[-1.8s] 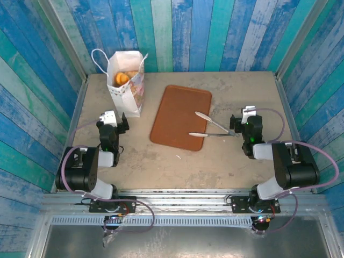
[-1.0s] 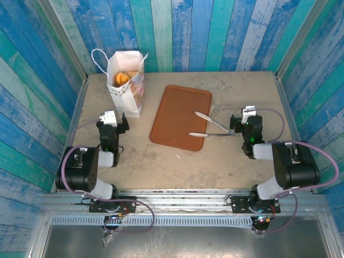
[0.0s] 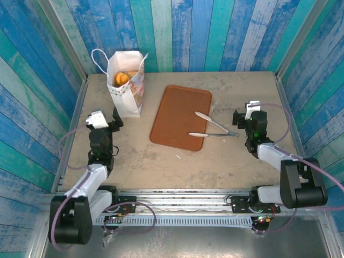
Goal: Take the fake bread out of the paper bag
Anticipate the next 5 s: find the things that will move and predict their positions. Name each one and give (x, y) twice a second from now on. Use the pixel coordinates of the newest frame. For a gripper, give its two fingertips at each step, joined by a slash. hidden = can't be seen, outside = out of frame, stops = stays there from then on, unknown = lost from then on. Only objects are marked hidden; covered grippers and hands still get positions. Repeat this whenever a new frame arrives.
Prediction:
robot's left gripper: (96, 113)/(115, 108) (104, 117)/(120, 111) (127, 127)/(143, 124) (134, 132)/(150, 131) (106, 86)/(125, 77) (93, 70)/(110, 62) (102, 71)/(114, 67) (105, 71)/(114, 67) (104, 68)/(111, 65) (108, 66)/(111, 66) (118, 66)/(118, 66)
robot's right gripper: (237, 111)/(257, 111) (230, 105)/(250, 103) (221, 123)/(235, 122) (215, 127)/(229, 126) (214, 127)/(228, 125) (213, 129)/(227, 128) (211, 132)/(225, 131) (209, 137)/(223, 137) (207, 140)/(221, 139) stops

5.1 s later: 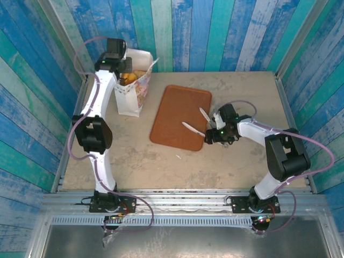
white paper bag: (133, 82) (139, 82) (147, 89) (149, 92) (149, 94) (149, 94) (149, 94) (149, 93) (149, 93) (148, 94) (147, 96)
metal tongs with white tips: (207, 130) (206, 130) (206, 130) (206, 130) (206, 130) (205, 130) (207, 126) (208, 126) (208, 126) (210, 126) (213, 123)
round ridged orange bun: (129, 78) hidden (150, 86) (152, 89) (153, 91) (153, 91) (153, 90) (152, 90) (152, 90) (151, 91) (150, 93)
pale braided bread: (138, 75) hidden (159, 85) (160, 89) (160, 91) (160, 91) (160, 91) (159, 90) (159, 90) (158, 91) (157, 93)
reddish glazed bread: hidden hidden (144, 92) (144, 96) (145, 97) (145, 97) (145, 97) (144, 97) (144, 97) (144, 98) (142, 100)
robot's left gripper: (122, 64)/(122, 64) (138, 68)/(138, 68) (142, 69)/(142, 69) (145, 73)/(145, 73) (144, 74)/(144, 74) (144, 74)/(144, 74) (143, 74)/(143, 74) (143, 75)/(143, 75) (143, 75)/(143, 75) (142, 75)/(143, 75) (141, 77)/(141, 77)
robot's right gripper: (205, 141)/(220, 139) (204, 144)/(220, 142) (209, 144)/(225, 142) (206, 144)/(222, 141) (204, 141)/(219, 137) (203, 139)/(218, 136) (207, 138)/(214, 136) (209, 138)/(215, 137) (206, 138)/(215, 135) (206, 135)/(214, 133) (211, 132)/(215, 131)

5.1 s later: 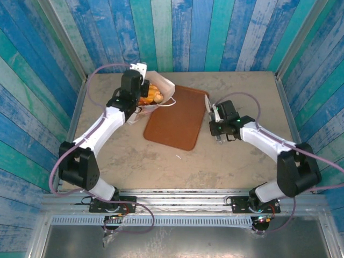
white paper bag: (147, 97) (146, 99) (146, 99) (145, 102) (145, 104) (144, 109) (143, 112) stops
metal tongs with white tips: (213, 119) (214, 112) (206, 112) (204, 110) (201, 108) (187, 118) (177, 124) (172, 123) (168, 122) (165, 121) (163, 119)
round ridged orange bun: (149, 95) (148, 97) (149, 97) (149, 100) (149, 103) (150, 106) (150, 109) (150, 109) stops
pale braided bread: (156, 95) (155, 97) (155, 97) (155, 99) (155, 102) (154, 104) stops
reddish glazed bread: (142, 102) (141, 105) (142, 106) (141, 110) (141, 114) (142, 118) (142, 121) stops
robot's left gripper: (140, 78)/(140, 78) (140, 82)/(140, 82) (141, 83)/(141, 83) (140, 86)/(140, 86) (144, 89)/(144, 89) (149, 92)/(149, 92) stops
robot's right gripper: (212, 127)/(215, 127) (211, 120)/(214, 120) (203, 121)/(207, 120) (202, 121)/(205, 121) (202, 116)/(206, 115) (184, 129)/(187, 128) (178, 132)/(183, 130) (171, 129)/(178, 128) (167, 128)/(175, 127) (165, 126)/(173, 125) (165, 126)/(170, 125)

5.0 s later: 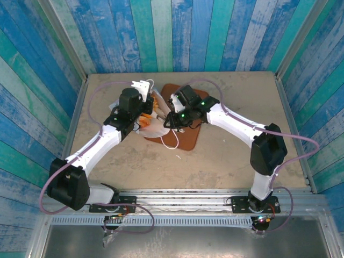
white paper bag: (143, 112) (142, 112) (142, 111) (143, 107) (144, 104) (144, 105) (144, 106) (146, 102) stops
metal tongs with white tips: (163, 119) (166, 118) (174, 118) (182, 119) (197, 114) (207, 105) (202, 101) (190, 101) (183, 99) stops
round ridged orange bun: (148, 110) (148, 110) (154, 106) (161, 105) (176, 97) (188, 87) (185, 89) (174, 91) (167, 92) hidden hidden
pale braided bread: (153, 106) (153, 105) (151, 104) (150, 101) (151, 101) (151, 102) (150, 103) (153, 99) (155, 96) stops
reddish glazed bread: (142, 121) (142, 121) (142, 121) (143, 119) (144, 117) (144, 117) (142, 118) (146, 115) (148, 113) stops
robot's left gripper: (150, 94)/(150, 94) (149, 93)/(149, 93) (146, 90)/(146, 90) (141, 85)/(141, 85) (141, 84)/(141, 84) (141, 84)/(141, 84) (141, 86)/(141, 86) (140, 82)/(140, 82) stops
robot's right gripper: (165, 126)/(170, 125) (167, 125)/(172, 124) (175, 125)/(179, 124) (182, 127)/(187, 126) (198, 122)/(202, 122) (211, 112)/(215, 112) (200, 107)/(204, 108) (188, 106)/(192, 108) (184, 105)/(187, 107) (182, 104)/(186, 106) (183, 102)/(188, 105)

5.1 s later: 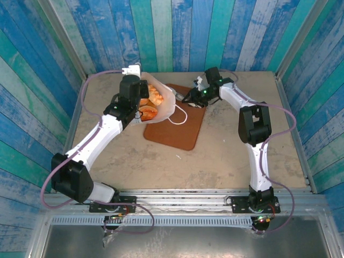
white paper bag: (147, 101) (147, 101) (147, 101) (147, 101) (147, 101) (147, 101) (147, 101) (146, 101) (146, 102) (145, 106) (145, 108)
metal tongs with white tips: (182, 98) (181, 101) (178, 104) (174, 106) (174, 104) (175, 102) (179, 104) (190, 111) (199, 110) (189, 112) (174, 120)
pale braided bread: (154, 95) (154, 95) (154, 95) (154, 95) (154, 95) (154, 95) (154, 95) (155, 96) (156, 99) (156, 102) (156, 103)
reddish glazed bread: (148, 113) (148, 113) (148, 113) (148, 113) (147, 112) (147, 112) (147, 112) (146, 113) (145, 114) (144, 118) (145, 119)
robot's left gripper: (139, 80)/(139, 79) (139, 79)/(139, 79) (139, 79)/(139, 79) (139, 80)/(139, 80) (138, 79)/(138, 79) (138, 79)/(138, 79) (138, 79)/(138, 79) (139, 82)/(139, 82) (143, 85)/(143, 85) (145, 86)/(145, 86) (146, 86)/(146, 86)
robot's right gripper: (183, 102)/(188, 105) (185, 107)/(190, 110) (178, 109)/(183, 111) (174, 112)/(177, 114) (175, 109)/(178, 111) (177, 105)/(180, 106) (178, 108)/(182, 110) (192, 118)/(195, 119) (199, 116)/(203, 117) (189, 121)/(194, 120) (176, 128)/(182, 127)

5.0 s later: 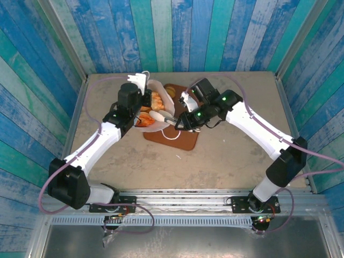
metal tongs with white tips: (174, 120) (171, 117) (171, 113) (170, 110) (167, 108) (167, 107) (168, 106) (174, 103) (192, 100) (207, 97) (210, 96)
pale braided bread: (156, 103) (156, 103) (156, 103) (156, 104) (156, 104) (156, 104) (156, 102) (158, 97) (174, 88) (188, 82) (193, 84)
robot's right gripper: (176, 128)/(182, 127) (172, 124)/(179, 122) (174, 121)/(181, 119) (173, 118)/(180, 115) (170, 116)/(178, 114) (171, 116)/(176, 114) (171, 115)/(176, 113) (175, 114)/(179, 112) (187, 115)/(191, 113) (210, 105)/(215, 103) (212, 104)/(216, 101)

